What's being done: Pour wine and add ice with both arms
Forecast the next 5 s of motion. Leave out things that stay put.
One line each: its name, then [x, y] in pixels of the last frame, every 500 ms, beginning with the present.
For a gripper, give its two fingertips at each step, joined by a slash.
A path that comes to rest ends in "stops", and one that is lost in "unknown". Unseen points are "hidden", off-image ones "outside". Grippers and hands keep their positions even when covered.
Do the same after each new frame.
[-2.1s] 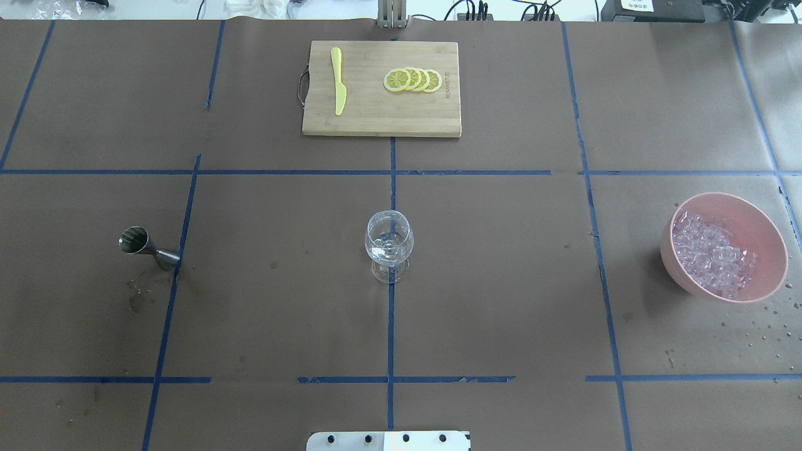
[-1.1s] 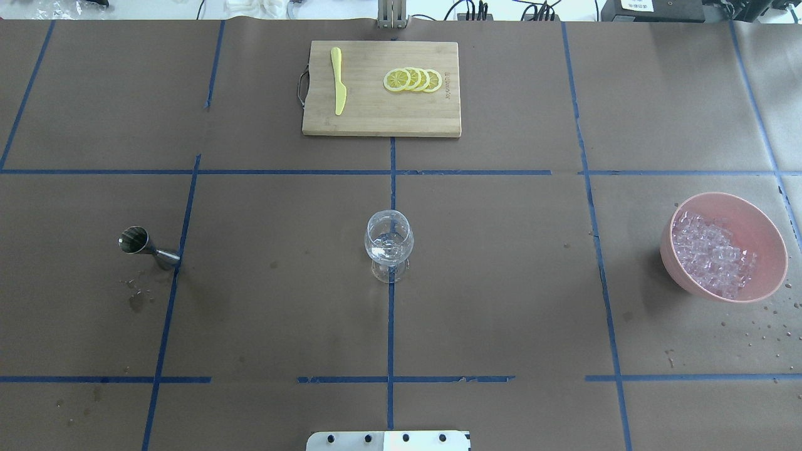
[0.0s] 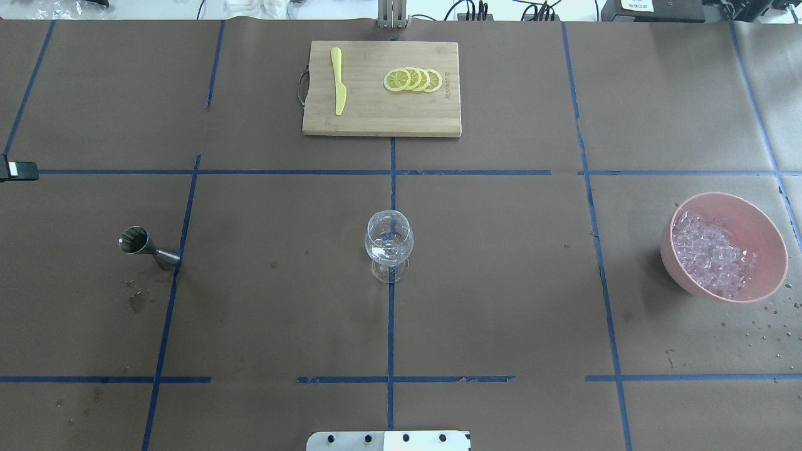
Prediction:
robot's left gripper: outside/[35, 173] [22, 217]/[71, 208] [58, 269]/[107, 255] [81, 296]/[134, 284] [102, 286]/[155, 278] [122, 280]/[172, 273] [126, 260]/[174, 252] [130, 240]/[171, 231] [137, 237]/[169, 230] [139, 239]/[170, 232] [142, 244]/[171, 238]

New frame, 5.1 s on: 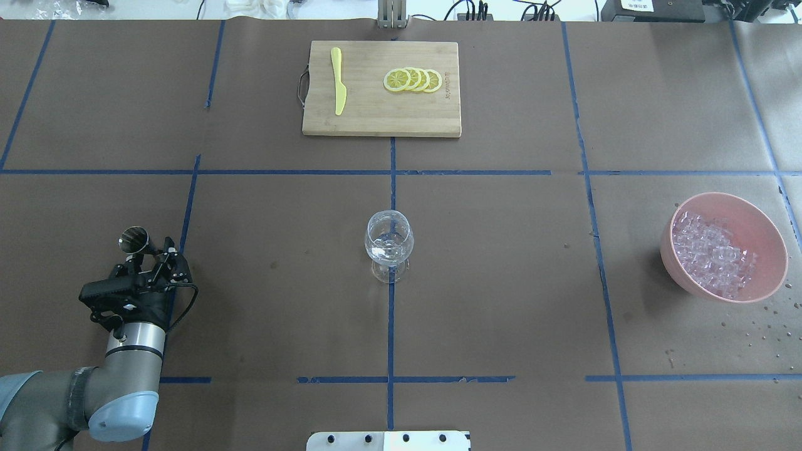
steel jigger: [149, 248] [149, 246] [148, 244] [148, 242] [139, 223] [147, 191] [177, 167] [221, 156] [266, 146] [304, 167] [329, 188]
robot's left gripper: [142, 245]/[171, 240] [151, 243]/[162, 241] [151, 242]/[163, 240] [152, 236]/[164, 234] [144, 219]/[156, 217] [158, 189]/[170, 186] [179, 150]/[193, 149] [218, 139]/[232, 141] [273, 140]/[287, 144] [306, 168]/[319, 174] [325, 180]/[337, 188]
robot's right gripper: outside outside outside outside outside outside outside [773, 168]/outside [738, 201]/[788, 207] [731, 215]/[781, 220] [731, 226]/[782, 230]

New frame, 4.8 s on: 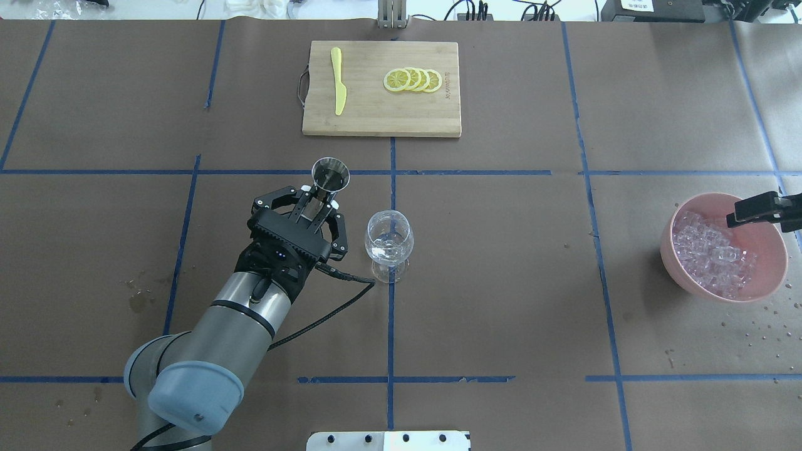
steel jigger: [326, 187] [336, 191] [351, 193] [361, 190] [355, 194] [345, 202] [338, 202] [333, 203] [334, 207] [335, 211] [302, 215]
robot's left gripper: [323, 180]/[335, 187] [330, 180]/[341, 188] [345, 179]/[355, 189] [349, 172]/[357, 183] [344, 178]/[350, 188] [341, 185]/[346, 195] [335, 185]/[339, 195] [330, 183]/[332, 192] [333, 190]/[334, 200] [336, 194]/[337, 203] [328, 194]/[330, 203]

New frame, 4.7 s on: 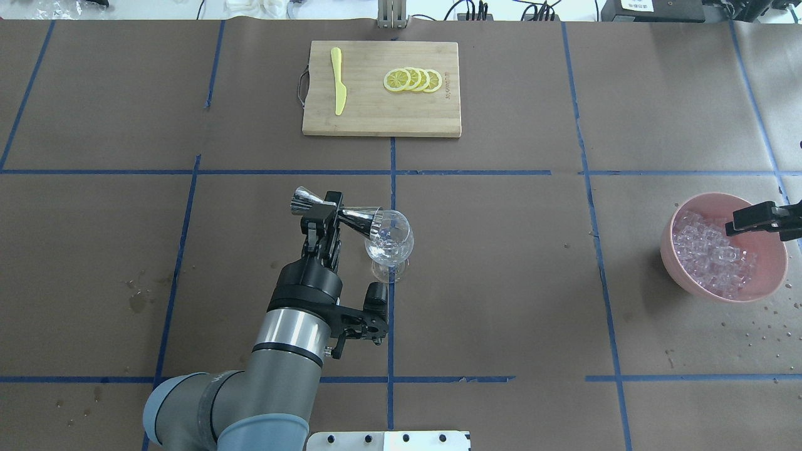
steel jigger: [336, 213] [277, 216] [218, 220] [144, 223] [148, 233] [139, 234] [127, 233] [115, 232] stops
robot's left gripper: [336, 193]/[337, 203] [310, 197]/[312, 206] [228, 202]/[233, 210] [140, 205]/[148, 212] [141, 212]/[152, 219] [157, 226]/[170, 230] [153, 232]/[165, 235] [126, 228]/[138, 230] stops
robot's right gripper: [729, 230]/[779, 235] [729, 230]/[779, 234] [729, 229]/[779, 233] [729, 228]/[779, 232] [728, 228]/[779, 232] [728, 227]/[779, 231] [729, 227]/[780, 231] [723, 235]/[773, 236] [714, 251]/[762, 250] [714, 257]/[752, 257] [716, 263]/[752, 262]

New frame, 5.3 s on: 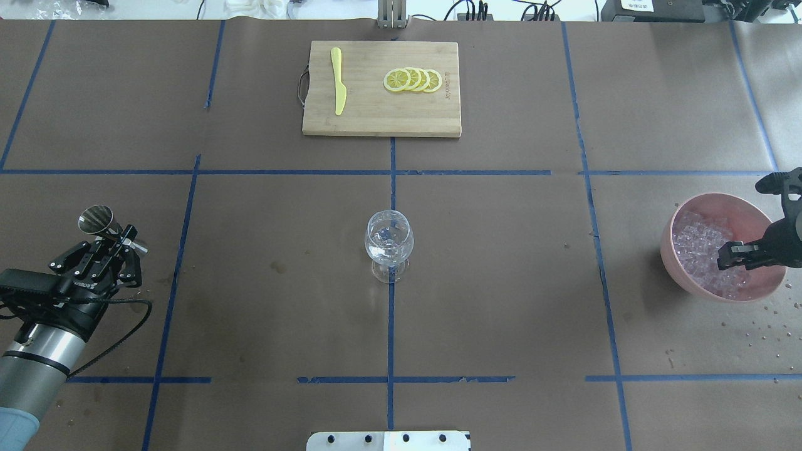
steel jigger: [110, 231] [114, 231] [119, 232] [131, 238] [132, 240] [133, 241] [134, 242] [137, 244] [141, 252] stops
clear ice cube: [728, 254] [730, 251] [736, 230] [741, 207] [744, 194] [718, 175] [669, 158] [618, 155] [594, 160] [564, 158] [522, 153]
robot's left gripper: [122, 226]/[134, 227] [124, 225]/[136, 227] [131, 228]/[142, 229] [148, 235]/[159, 236] [140, 234]/[151, 235] [141, 235]/[152, 236] [142, 236]/[153, 237] [145, 238]/[156, 239] [143, 239]/[161, 240] [138, 240]/[167, 243] [135, 248]/[181, 255]
robot's right gripper: [719, 264]/[747, 264] [726, 260]/[740, 260] [732, 235]/[746, 235] [734, 213]/[749, 214] [738, 204]/[753, 205] [716, 188]/[730, 190] [661, 168]/[674, 171] [611, 166]/[623, 169] [586, 172]/[599, 175] [557, 171]/[570, 175] [514, 164]/[528, 168]

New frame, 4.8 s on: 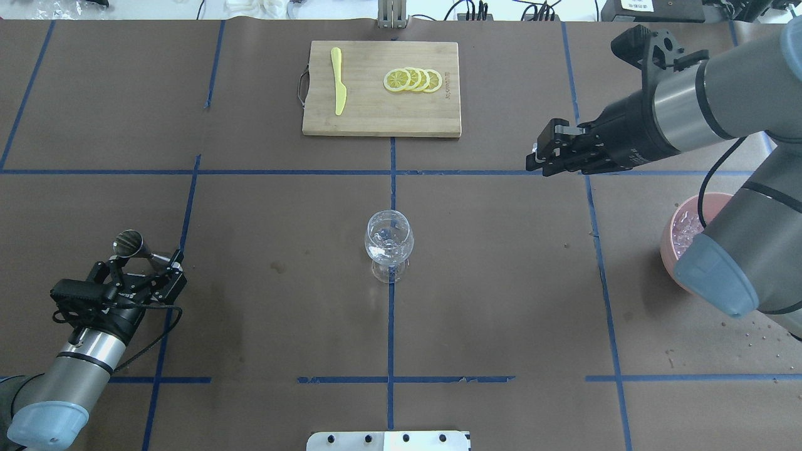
clear ice cube: [535, 153] [492, 157] [446, 179] [417, 198] [390, 216] [378, 227] [374, 231] [386, 238] stops
robot's left gripper: [134, 246]/[180, 252] [117, 255]/[163, 264] [93, 273]/[138, 286] [93, 296]/[135, 310] [88, 323]/[126, 340] [89, 326]/[127, 343] [90, 326]/[128, 343] [92, 326]/[129, 343] [95, 310]/[134, 324] [68, 258]/[107, 274] [29, 198]/[70, 215]
robot's right gripper: [528, 165]/[541, 170] [484, 164]/[498, 169] [440, 189]/[455, 193] [414, 211]/[429, 214] [389, 223]/[405, 226] [379, 233]/[395, 236] [374, 238]/[390, 241] [360, 231]/[408, 239] [392, 198]/[448, 211] [470, 180]/[525, 187] [564, 172]/[620, 166]

